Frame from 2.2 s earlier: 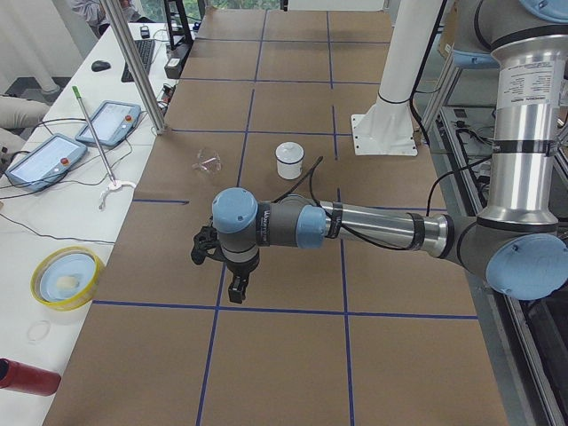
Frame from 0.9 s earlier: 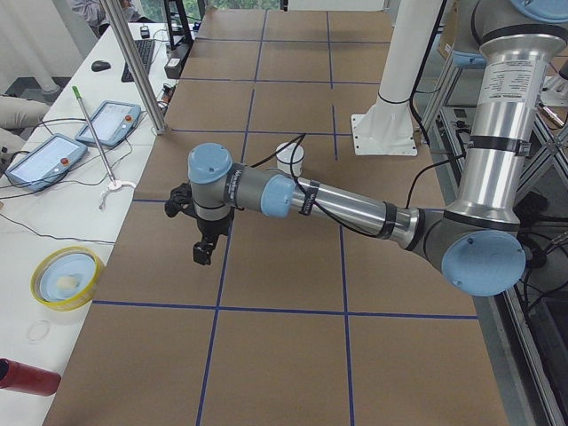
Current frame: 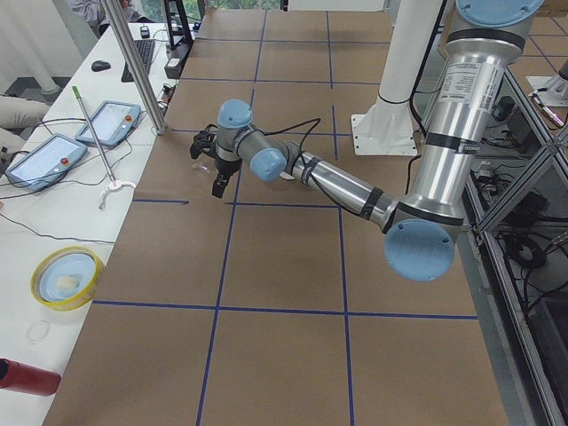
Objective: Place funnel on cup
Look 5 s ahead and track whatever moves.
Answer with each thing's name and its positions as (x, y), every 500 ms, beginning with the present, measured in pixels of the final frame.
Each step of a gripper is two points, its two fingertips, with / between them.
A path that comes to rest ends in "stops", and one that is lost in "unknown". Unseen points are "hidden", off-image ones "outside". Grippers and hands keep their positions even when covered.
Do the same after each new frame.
white round lid: hidden hidden hidden (289, 152) (289, 152) (289, 152) (291, 158) (295, 169) (299, 180) (300, 187) (301, 190)
black robot gripper: (215, 196)/(219, 197) (242, 181)/(245, 180) (269, 166)/(272, 163) (293, 153)/(295, 148) (292, 152)/(294, 148) (291, 151)/(293, 147) (292, 157)/(294, 153) (296, 168)/(298, 165) (300, 180)/(302, 177) (301, 185)/(304, 183) (300, 188)/(304, 186)

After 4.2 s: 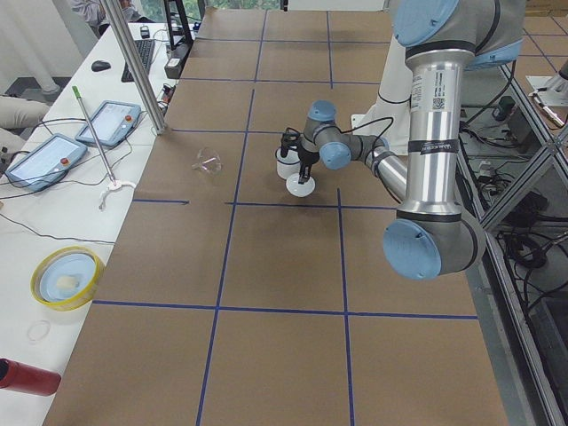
clear glass funnel: (208, 162) (208, 162) (208, 162) (208, 162) (208, 162) (208, 162) (208, 162) (204, 161) (201, 160) (210, 137) (227, 110)
black robot gripper: (301, 184)/(304, 181) (301, 186)/(304, 184) (300, 189)/(304, 187) (297, 189)/(300, 187) (268, 170)/(271, 168) (239, 151)/(242, 150) (213, 161)/(215, 159) (203, 156)/(206, 155) (195, 151)/(197, 149) (202, 125)/(204, 123) (219, 97)/(221, 95)

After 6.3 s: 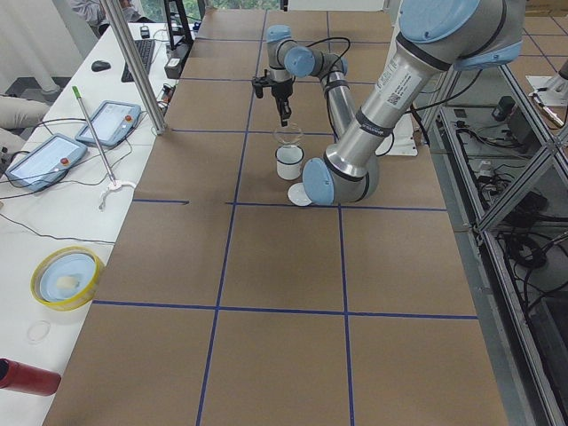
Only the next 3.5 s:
clear glass funnel: (288, 136) (289, 146) (289, 152) stops
black robot gripper: (283, 126)/(286, 125) (284, 135)/(286, 134) (284, 142)/(287, 141) (286, 142)/(290, 141) (266, 141)/(269, 141) (242, 149)/(246, 150) (231, 248)/(237, 249) (224, 311)/(231, 311)

